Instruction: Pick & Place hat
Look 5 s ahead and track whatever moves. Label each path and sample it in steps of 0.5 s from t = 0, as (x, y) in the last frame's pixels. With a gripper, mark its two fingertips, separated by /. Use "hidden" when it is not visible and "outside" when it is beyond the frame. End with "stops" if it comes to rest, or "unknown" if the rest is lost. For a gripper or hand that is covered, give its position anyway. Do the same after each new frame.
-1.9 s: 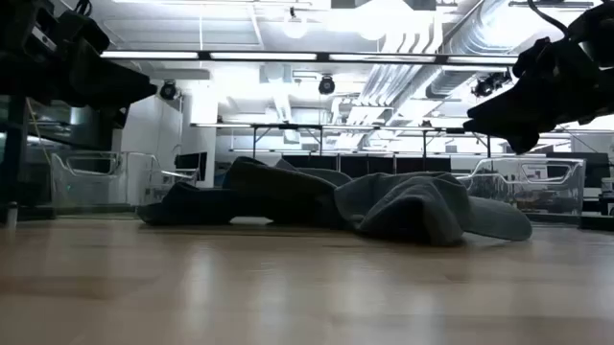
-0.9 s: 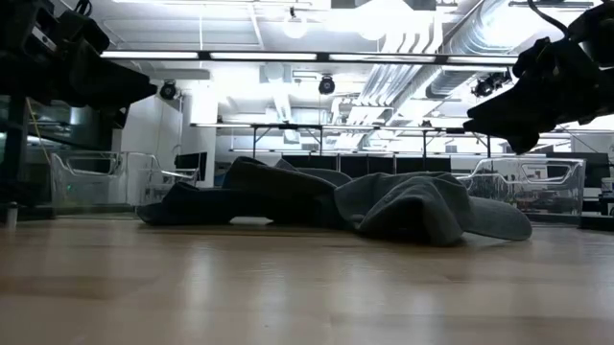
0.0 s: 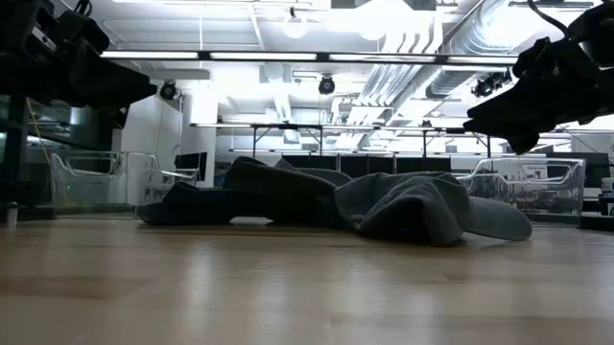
robot's right gripper: (471, 116)/(466, 127) (471, 116)/(466, 127) (471, 116)/(466, 127) (471, 116)/(466, 127) (471, 116)/(466, 127) (468, 109)/(465, 123) (469, 110)/(466, 124) (450, 113)/(451, 122) (402, 127)/(408, 136) (415, 131)/(422, 147) (363, 124)/(357, 124)

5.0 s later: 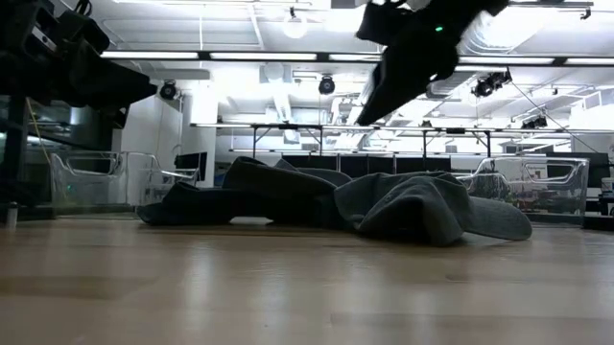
dark olive-gray baseball cap: (286, 182) (286, 182) (286, 183) (286, 183) (285, 182) (285, 175) (294, 147) (354, 118) (424, 117) (461, 115) (486, 114)
robot's right gripper: (363, 124)/(357, 124) (304, 153)/(303, 140) (282, 171)/(282, 151) (287, 182)/(289, 163) (286, 178)/(291, 169) (288, 162)/(288, 162) (303, 118)/(304, 118) (356, 89)/(356, 89) (422, 88)/(422, 88) (457, 90)/(458, 89) (477, 79)/(478, 79)

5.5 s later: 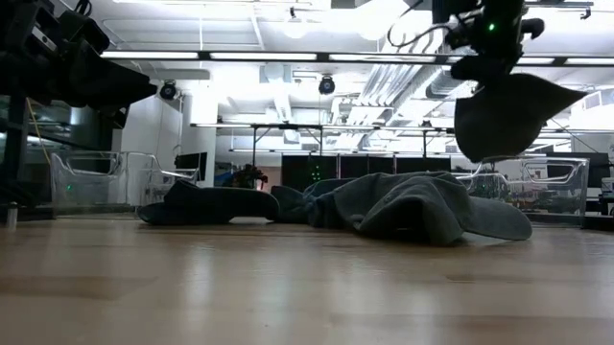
dark olive-gray baseball cap: (510, 114) (504, 143) (498, 172) (501, 191) (503, 197) stops
gray baseball cap: (428, 209) (428, 209) (428, 209) (428, 209) (428, 209) (428, 209) (428, 209) (428, 209) (428, 209) (426, 209) (414, 207)
robot's right gripper: (493, 95)/(494, 94) (474, 136)/(475, 135) (471, 168)/(473, 165) (460, 170)/(464, 167) (448, 165)/(460, 161) (423, 109)/(428, 118) (484, 66)/(477, 98) (548, 120)/(556, 153) (509, 173)/(526, 189) (494, 196)/(514, 208) (485, 201)/(503, 215)

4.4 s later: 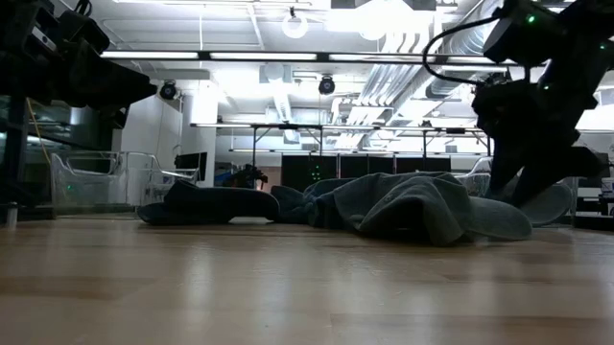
gray baseball cap: (428, 209) (418, 207) (398, 207) (384, 204) (371, 201) (358, 175) (346, 114) (334, 53) (399, 54) (442, 47) (446, 46)
robot's right gripper: (495, 191)/(514, 204) (486, 200)/(504, 213) (454, 181)/(472, 200) (429, 145)/(442, 173) (426, 146)/(434, 163) (421, 140)/(421, 141) (401, 41)/(401, 41) outside (442, 15)/(442, 15) (469, 6)/(469, 6) (471, 7)/(471, 7)

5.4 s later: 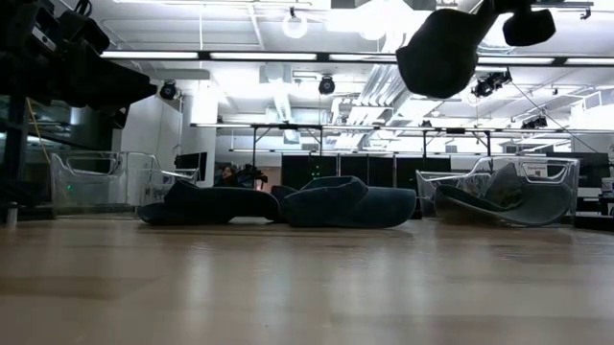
gray baseball cap: (442, 55) (448, 71) (460, 98) (472, 142) (479, 159) (485, 168) (493, 172) (495, 174) stops
robot's right gripper: (478, 17)/(478, 17) (481, 16)/(481, 16) (495, 52)/(495, 52) (515, 90)/(515, 90) (530, 120)/(530, 120) (545, 137)/(545, 137) (556, 145)/(556, 145) (556, 146)/(550, 145) (549, 147)/(536, 144) (537, 148)/(527, 145) (546, 149)/(530, 148)

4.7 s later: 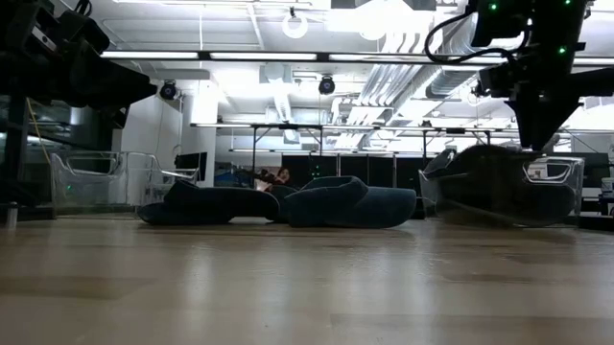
robot's right gripper: (539, 149)/(528, 146) (551, 147)/(530, 146) (528, 126)/(529, 129) (507, 140)/(508, 140) (507, 168)/(507, 168) (497, 193)/(497, 193) (493, 181)/(493, 181) (466, 141)/(470, 143) (419, 113)/(427, 127) (412, 149)/(433, 162) (407, 177)/(431, 185)

